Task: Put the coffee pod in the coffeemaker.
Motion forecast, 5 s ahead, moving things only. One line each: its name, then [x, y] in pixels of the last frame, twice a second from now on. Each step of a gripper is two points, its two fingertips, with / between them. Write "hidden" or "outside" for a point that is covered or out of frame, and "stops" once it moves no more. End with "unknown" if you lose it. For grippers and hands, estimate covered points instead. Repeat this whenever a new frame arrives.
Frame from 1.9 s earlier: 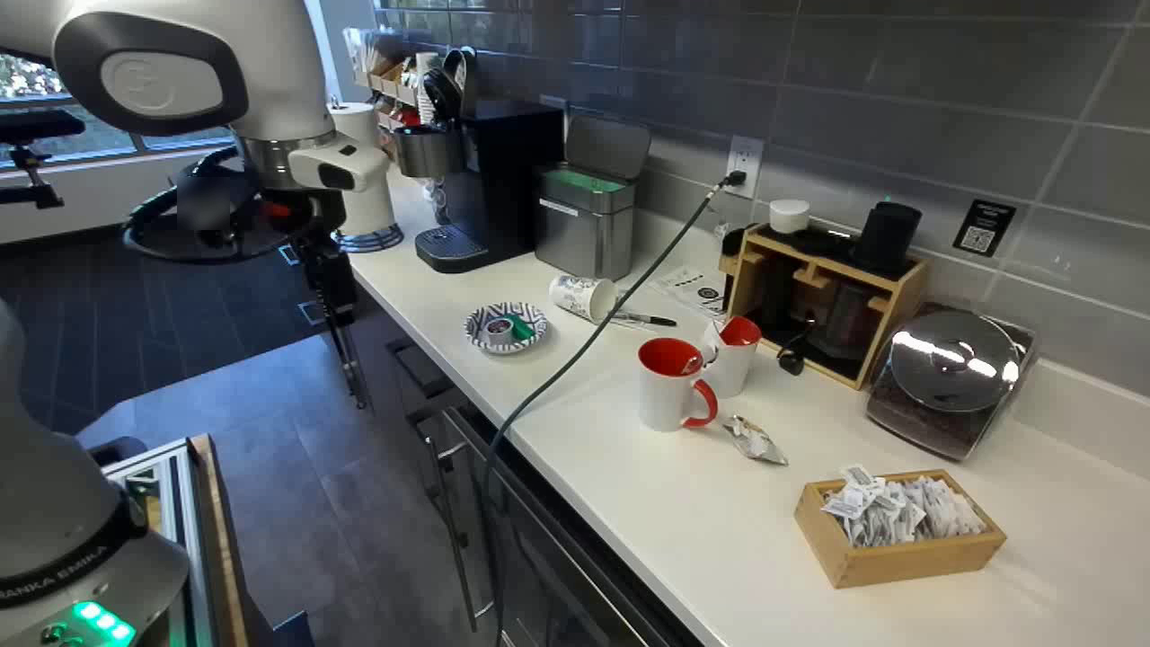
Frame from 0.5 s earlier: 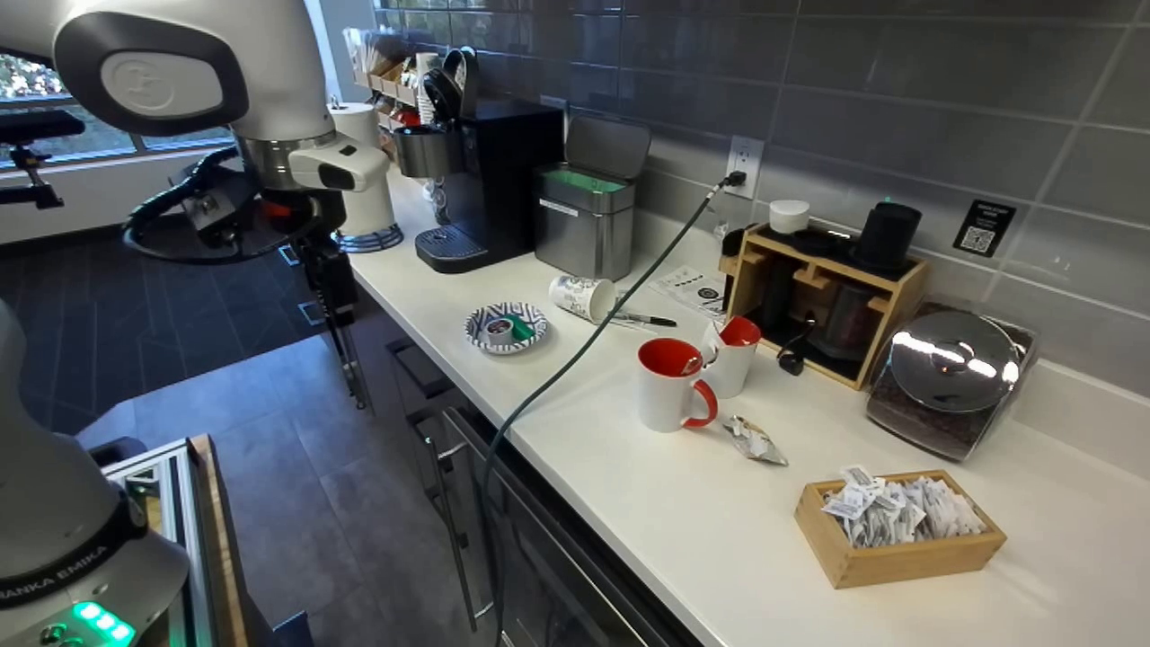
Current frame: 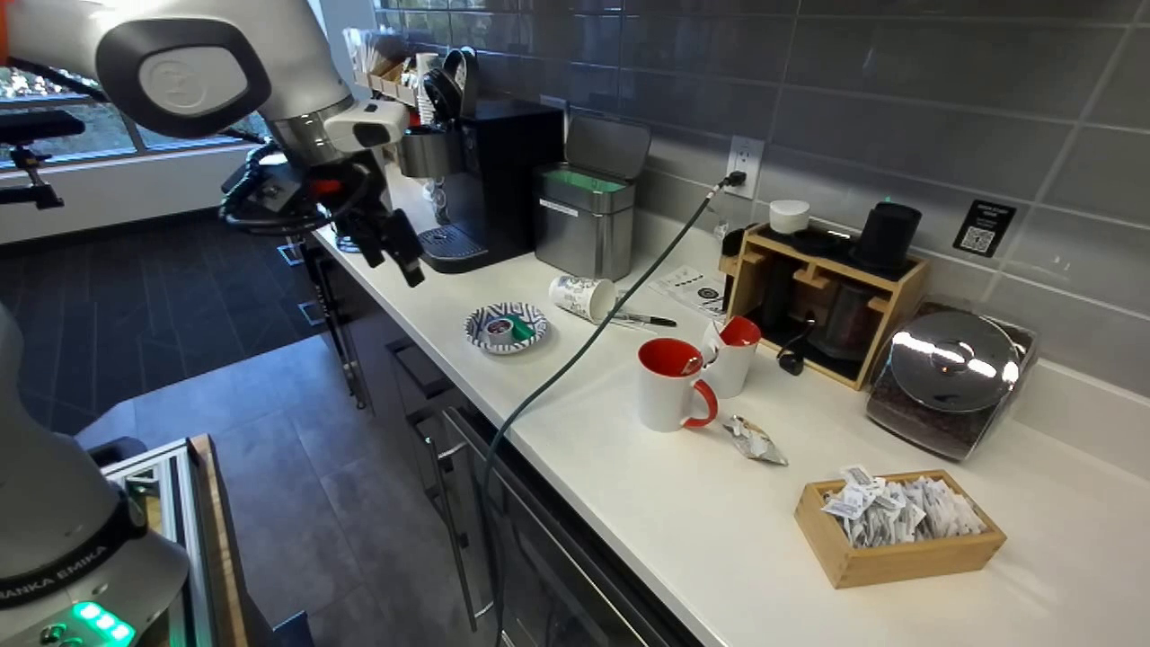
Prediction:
gripper: [417, 285]/[380, 268] [488, 291]/[441, 284] [517, 317]/[472, 310] [518, 309]/[473, 302] [528, 320]/[488, 314] [512, 329]/[473, 322] [515, 333]/[478, 326] [521, 335]/[490, 328] [521, 336]/[501, 332] [516, 336]/[486, 330] [519, 327]/[481, 319]

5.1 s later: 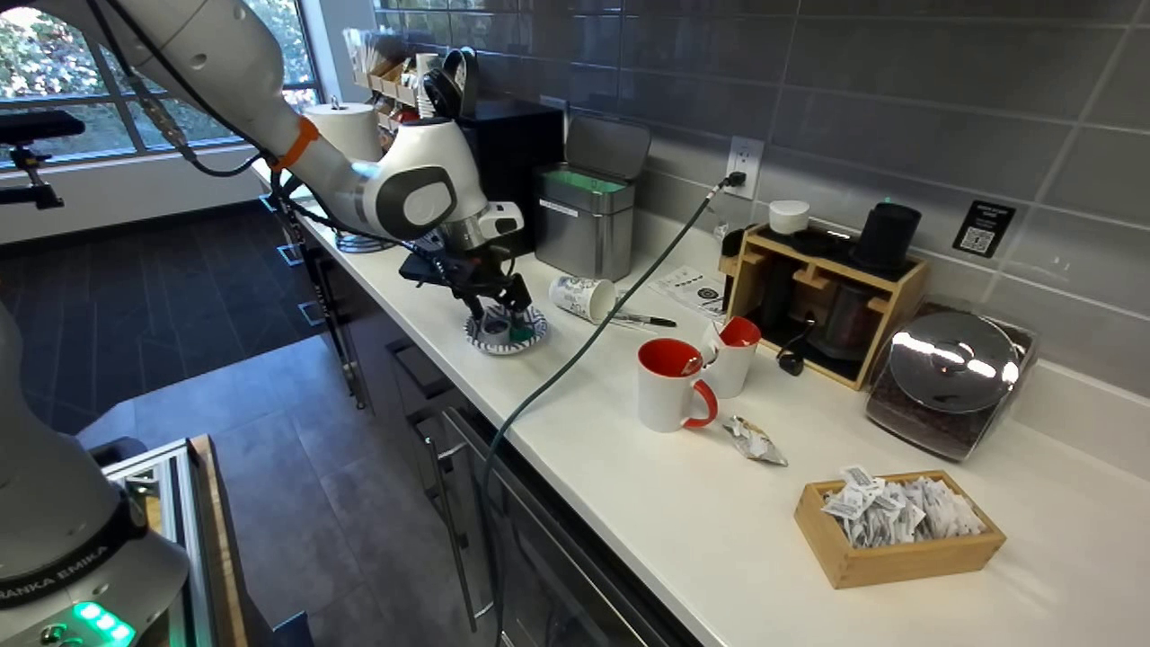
white coffee pod: [496, 331] [498, 331] [499, 331] [500, 331] [498, 329] [491, 315] [457, 268] [422, 240] [413, 231] [394, 169] [391, 133]
gripper: [520, 326]/[481, 318] [522, 330]/[487, 322] [520, 334]/[491, 326] [517, 336]/[489, 327] [512, 336]/[492, 329] [505, 316]/[484, 312] [478, 260]/[455, 263] [425, 225]/[402, 232] [427, 226]/[404, 232] [409, 158]/[389, 171] [394, 96]/[376, 112]

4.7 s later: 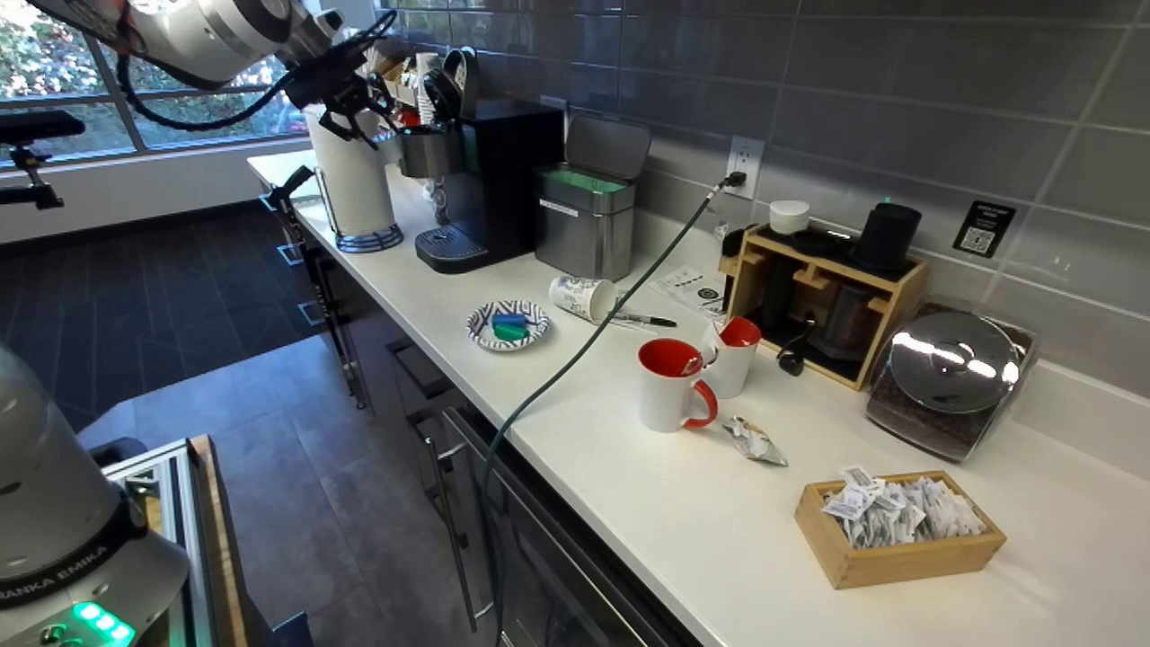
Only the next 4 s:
white coffee pod: [386, 146] [393, 127] [400, 108] [411, 105] [421, 113] [416, 122] [420, 131] hidden hidden
gripper: [397, 131]/[379, 146] [405, 96]/[388, 112] [408, 92]/[391, 107] [418, 89]/[402, 104] [426, 97]/[411, 112] [420, 105]/[405, 119] [426, 96]/[399, 121] [424, 75]/[397, 106] [406, 84]/[384, 122]

